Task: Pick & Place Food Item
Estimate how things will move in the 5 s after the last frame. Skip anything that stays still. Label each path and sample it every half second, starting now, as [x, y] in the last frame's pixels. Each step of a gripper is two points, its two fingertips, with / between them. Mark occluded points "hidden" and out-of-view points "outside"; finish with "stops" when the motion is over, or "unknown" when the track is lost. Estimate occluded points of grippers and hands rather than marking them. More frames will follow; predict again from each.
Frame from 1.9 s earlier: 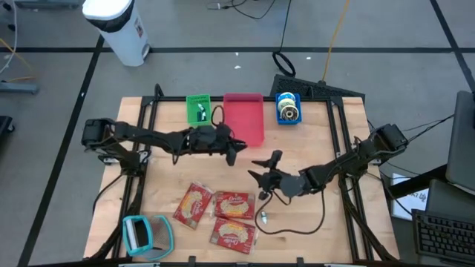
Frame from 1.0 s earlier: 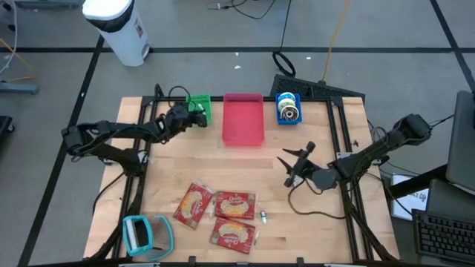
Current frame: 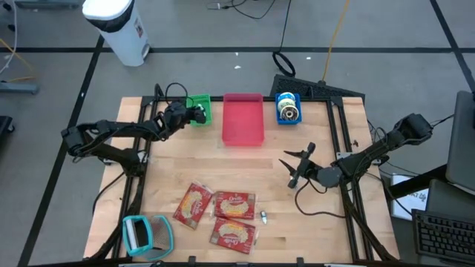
small dark bottle with white cap: hidden [295, 182] [295, 182] [293, 182] [291, 183] [283, 179] [271, 168] [263, 163] [261, 163] stops
robot's left gripper: [197, 107]/[200, 107] [195, 108]/[205, 109] [199, 112]/[210, 115] [200, 113]/[210, 116] [200, 113]/[210, 116] [206, 118]/[215, 121] [222, 138]/[227, 143] [228, 151]/[233, 157] [253, 160]/[257, 168] [260, 161]/[265, 170] [261, 159]/[263, 163]
robot's right gripper: [279, 159]/[283, 151] [279, 167]/[283, 159] [289, 188]/[291, 181] [294, 186]/[297, 180] [291, 187]/[293, 181] [287, 183]/[287, 180] [269, 169]/[269, 166] [261, 164]/[261, 160] stops

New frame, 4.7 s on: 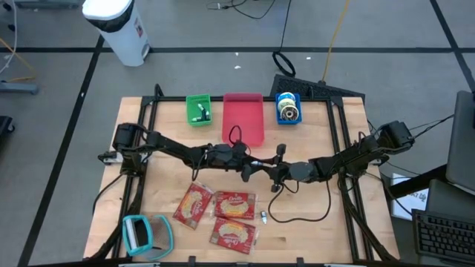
small dark bottle with white cap: [258, 163] [258, 162] [252, 155] [237, 139] hidden hidden hidden [196, 111] stops
robot's left gripper: [260, 160]/[264, 167] [261, 160]/[263, 163] [259, 155]/[260, 158] [232, 131]/[234, 133] [199, 116]/[201, 117] [197, 112]/[200, 112] [195, 112]/[201, 112] [207, 112]/[214, 115] [216, 129]/[221, 136] [217, 135]/[221, 142] [217, 135]/[221, 142]
robot's right gripper: [258, 164]/[258, 161] [258, 164]/[258, 161] [257, 165]/[258, 159] [266, 161]/[268, 156] [274, 158]/[276, 152] [274, 158]/[275, 153] [274, 158]/[275, 153] [273, 172]/[273, 165] [271, 219]/[267, 207] [266, 225]/[261, 210] [264, 216]/[262, 208]

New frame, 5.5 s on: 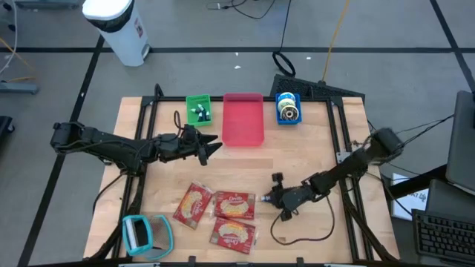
small dark bottle with white cap: [266, 199] [263, 165] [260, 164] [258, 164] [256, 156] [235, 135] [210, 122] hidden [203, 105] stops
robot's left gripper: [218, 136]/[222, 143] [239, 153]/[242, 160] [263, 163]/[265, 171] [265, 162]/[266, 168] [264, 156]/[264, 158] [241, 132]/[243, 135] [206, 114]/[208, 114] [200, 106]/[204, 107] [209, 111]/[212, 111] [219, 121]/[221, 122] [221, 124]/[223, 126]
robot's right gripper: [265, 201]/[264, 198] [261, 166]/[262, 162] [256, 164]/[257, 160] [256, 165]/[257, 162] [257, 166]/[259, 159] [270, 161]/[272, 153] [273, 156]/[276, 148] [273, 156]/[276, 148] [268, 168]/[269, 159] [263, 207]/[260, 196] [255, 205]/[251, 196]

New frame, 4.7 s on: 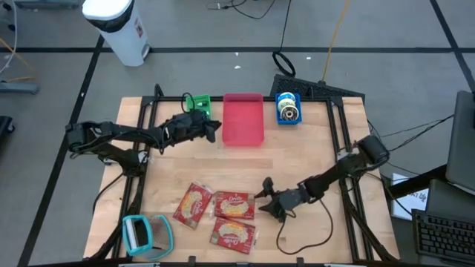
red popcorn packet: [235, 205] [233, 205] [236, 187] [240, 168] [242, 141] [250, 122] [243, 125] stops
robot's left gripper: [220, 122]/[222, 123] [221, 125]/[223, 126] [221, 125]/[223, 127] [221, 125]/[223, 127] [221, 124]/[223, 126] [221, 124]/[223, 126] [221, 123]/[223, 125] [223, 152]/[224, 156] [196, 169]/[199, 172] [188, 178]/[196, 187] [187, 184]/[196, 193]
robot's right gripper: [259, 208]/[254, 197] [255, 204]/[251, 197] [250, 199]/[250, 199] [255, 179]/[255, 179] [256, 130]/[256, 130] [253, 104]/[253, 104] [249, 104]/[249, 104] [248, 113]/[248, 112] [258, 137]/[260, 128] [264, 162]/[265, 147] [266, 173]/[266, 158]

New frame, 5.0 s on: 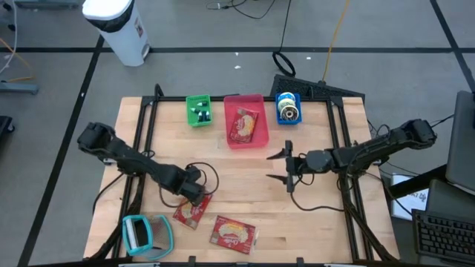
red popcorn packet: [193, 206] [196, 208] [204, 190] [224, 167] [238, 155] [239, 155] [238, 156] [236, 143] [239, 131] [244, 126] [244, 126]
robot's left gripper: [187, 184]/[195, 192] [197, 189]/[203, 197] [205, 180]/[205, 180] [229, 147]/[229, 147] [237, 142]/[237, 142] [236, 142]/[237, 142] [237, 144]/[238, 146] [224, 140]/[227, 150] [228, 147]/[231, 158] [227, 139]/[231, 149] [226, 138]/[230, 149]
robot's right gripper: [266, 174]/[266, 159] [266, 174]/[266, 160] [265, 174]/[266, 159] [261, 168]/[263, 155] [251, 156]/[254, 144] [244, 154]/[246, 146] [246, 152]/[246, 151] [244, 144]/[244, 144] [251, 116]/[251, 116] [246, 122]/[246, 122] [247, 119]/[247, 113]

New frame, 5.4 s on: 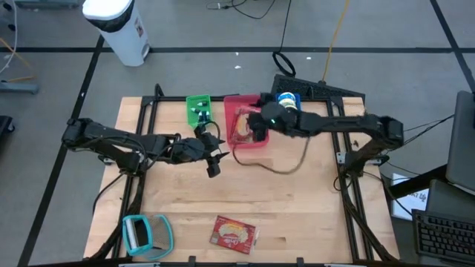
red popcorn packet: [234, 234] [234, 234] [234, 235] [240, 238] [240, 239] [231, 222] [236, 203] [241, 183] [242, 179] [238, 184] [235, 189]
robot's left gripper: [225, 141]/[229, 151] [222, 191]/[223, 202] [213, 219]/[219, 226] [220, 227]/[226, 233] [219, 226]/[219, 226] [221, 206]/[221, 206] [233, 182]/[233, 182] [234, 172]/[234, 172] [233, 163]/[233, 163] [222, 178]/[224, 182] [228, 193]/[228, 205]
robot's right gripper: [247, 117]/[249, 104] [261, 165]/[261, 151] [271, 201]/[269, 187] [278, 219]/[274, 206] [278, 217]/[276, 203] [277, 214]/[275, 200] [261, 189]/[261, 176] [245, 177]/[243, 165] [241, 178]/[238, 167] [245, 178]/[242, 167] [246, 178]/[244, 168]

